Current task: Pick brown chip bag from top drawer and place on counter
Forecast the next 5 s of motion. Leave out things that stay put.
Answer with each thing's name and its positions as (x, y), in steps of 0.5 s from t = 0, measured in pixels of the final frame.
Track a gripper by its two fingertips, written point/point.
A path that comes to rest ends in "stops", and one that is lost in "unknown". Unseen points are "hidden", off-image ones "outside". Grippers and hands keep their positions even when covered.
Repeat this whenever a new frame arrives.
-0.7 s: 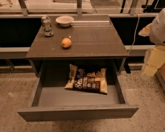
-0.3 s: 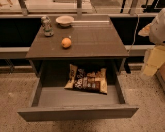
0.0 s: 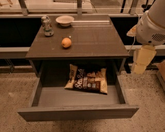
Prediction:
brown chip bag: (87, 79) (87, 79) (87, 79) (87, 79) (87, 79) (87, 79) (87, 79) (86, 79) (85, 80) (81, 77) (84, 72)
robot gripper: (135, 76)/(127, 35) (115, 80)/(107, 43) (103, 86)/(97, 52) (95, 93)/(93, 61) (90, 96)/(90, 67) (85, 99)/(87, 70) (82, 98)/(86, 71) (81, 93)/(85, 72) (79, 85)/(81, 76) (77, 79)/(78, 73) (83, 72)/(84, 66)

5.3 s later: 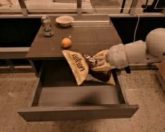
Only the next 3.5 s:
brown chip bag: (89, 68) (103, 51) (109, 35) (103, 23) (88, 18) (81, 16) (82, 24) (82, 32)
robot gripper: (89, 68)/(90, 61) (102, 50)/(103, 41) (105, 33)/(106, 25) (98, 22)/(99, 14) (84, 18)/(85, 11) (76, 17)/(78, 10) (79, 24)/(81, 12) (80, 31)/(84, 14)

